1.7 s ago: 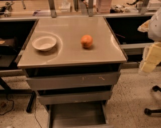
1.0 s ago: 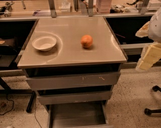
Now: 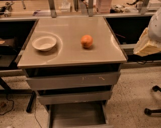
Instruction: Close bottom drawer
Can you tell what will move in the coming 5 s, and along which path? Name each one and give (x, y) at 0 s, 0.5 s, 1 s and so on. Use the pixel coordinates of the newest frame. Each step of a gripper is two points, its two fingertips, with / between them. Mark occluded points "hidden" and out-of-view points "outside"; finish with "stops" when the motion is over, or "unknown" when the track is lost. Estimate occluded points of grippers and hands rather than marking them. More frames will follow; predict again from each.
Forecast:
robot gripper with yellow fingers: (134, 51)/(135, 54) (134, 51)/(135, 54) (135, 67)/(136, 70) (135, 93)/(136, 96) (134, 108)/(135, 111) (131, 115)/(132, 118) (116, 124)/(117, 125) (105, 127)/(106, 127) (102, 127)/(103, 127) (97, 127)/(98, 127) (95, 127)/(96, 127)

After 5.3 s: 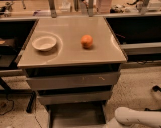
robot gripper with yellow fingers: (95, 127)/(96, 127) (96, 127)/(97, 127) (96, 127)/(97, 127) (96, 127)/(97, 127) (96, 127)/(97, 127) (95, 127)/(96, 127) (95, 127)/(96, 127) (93, 127)/(94, 127) (92, 127)/(92, 127) (92, 127)/(92, 127) (93, 127)/(94, 127)

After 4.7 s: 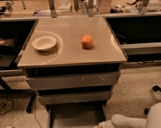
gray bottom drawer: (78, 116) (78, 116) (78, 116) (78, 116) (78, 115) (77, 114) (77, 113) (77, 112) (77, 111) (76, 109) (76, 107)
black wheeled office chair base: (158, 103) (158, 103) (158, 102) (156, 96) (155, 100) (155, 106) hidden hidden hidden hidden hidden
robot gripper with yellow fingers: (92, 127)/(92, 127) (94, 127)/(95, 127) (95, 127)/(96, 127) (93, 127)/(94, 127) (92, 127)/(93, 127) (92, 126)/(92, 127) (91, 123)/(92, 125) (92, 121)/(92, 123) (93, 117)/(93, 119) (94, 113)/(94, 115) (95, 109)/(95, 111)

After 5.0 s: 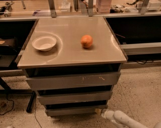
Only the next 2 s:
robot gripper with yellow fingers: (95, 109)/(95, 111) (96, 108)/(96, 110) (96, 107)/(96, 109) (99, 109)/(98, 111) (107, 114)/(107, 117)

